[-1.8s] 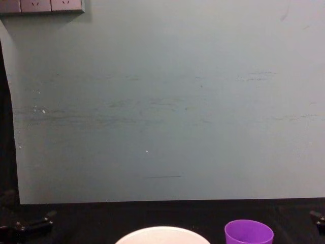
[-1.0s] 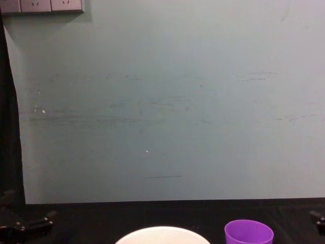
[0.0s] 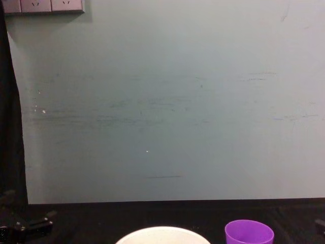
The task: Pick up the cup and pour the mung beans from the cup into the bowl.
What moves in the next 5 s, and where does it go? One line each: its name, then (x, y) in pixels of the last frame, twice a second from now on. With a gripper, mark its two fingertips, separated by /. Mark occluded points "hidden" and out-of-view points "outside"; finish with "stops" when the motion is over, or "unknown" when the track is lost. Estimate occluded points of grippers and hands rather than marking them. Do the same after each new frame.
right gripper: (317, 224)/(324, 211) outside outside outside outside (249, 243)/(286, 243) (239, 243)/(277, 239) (234, 243)/(270, 236) (232, 243)/(264, 235) (231, 243)/(262, 237) (230, 243)/(261, 238)

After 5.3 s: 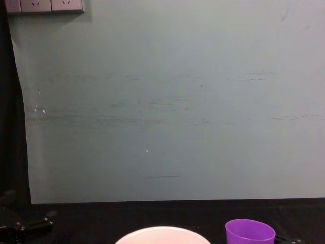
purple plastic cup: (250, 239) (254, 228) (271, 161) (278, 118) (281, 98) stops
right gripper: (230, 243)/(259, 238) (230, 229)/(261, 219) (244, 158)/(275, 151) (250, 113)/(281, 108) (251, 93)/(283, 89) stops

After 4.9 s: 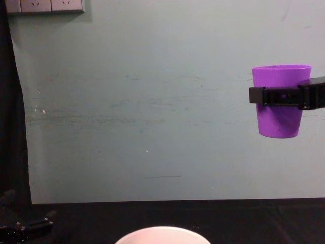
purple plastic cup: (280, 100) (280, 100) (280, 100) (280, 100) (280, 100) (280, 100) (266, 109) (241, 136) (228, 168) (217, 187) (209, 196)
right gripper: (251, 95)/(283, 91) (251, 95)/(283, 91) (251, 95)/(283, 91) (251, 95)/(283, 91) (251, 95)/(283, 91) (251, 95)/(283, 91) (238, 106)/(268, 99) (218, 142)/(239, 122) (215, 188)/(225, 149) (211, 212)/(210, 167) (209, 219)/(199, 176)

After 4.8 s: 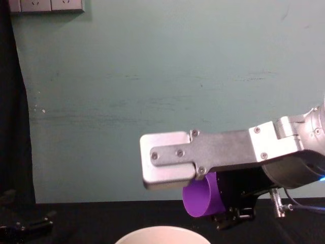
purple plastic cup: (211, 193) (207, 200) (204, 206) (201, 199) (199, 192) (201, 181) (225, 152) (246, 157) (254, 177) (253, 191) (253, 207)
mung beans: hidden (201, 212) (196, 224) hidden hidden hidden hidden hidden hidden hidden hidden
right gripper: (208, 217)/(202, 173) (209, 222)/(194, 181) (207, 228)/(187, 188) (205, 221)/(184, 185) (203, 215)/(181, 183) (203, 203)/(186, 173) (213, 173)/(225, 137) (224, 167)/(251, 142) (228, 178)/(258, 162) (228, 190)/(258, 176) (229, 208)/(259, 190)

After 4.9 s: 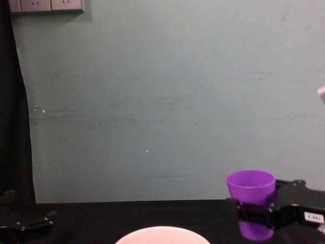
purple plastic cup: (253, 204) (255, 216) (257, 227) (259, 236) stops
right gripper: (229, 205)/(258, 187) (231, 218)/(261, 202) (233, 231)/(264, 217) (235, 242)/(267, 229) (235, 242)/(268, 228) (233, 243)/(269, 225) (235, 224)/(271, 206) (256, 196)/(294, 182) (293, 192)/(324, 180) (306, 196)/(324, 185) (306, 195)/(324, 184)

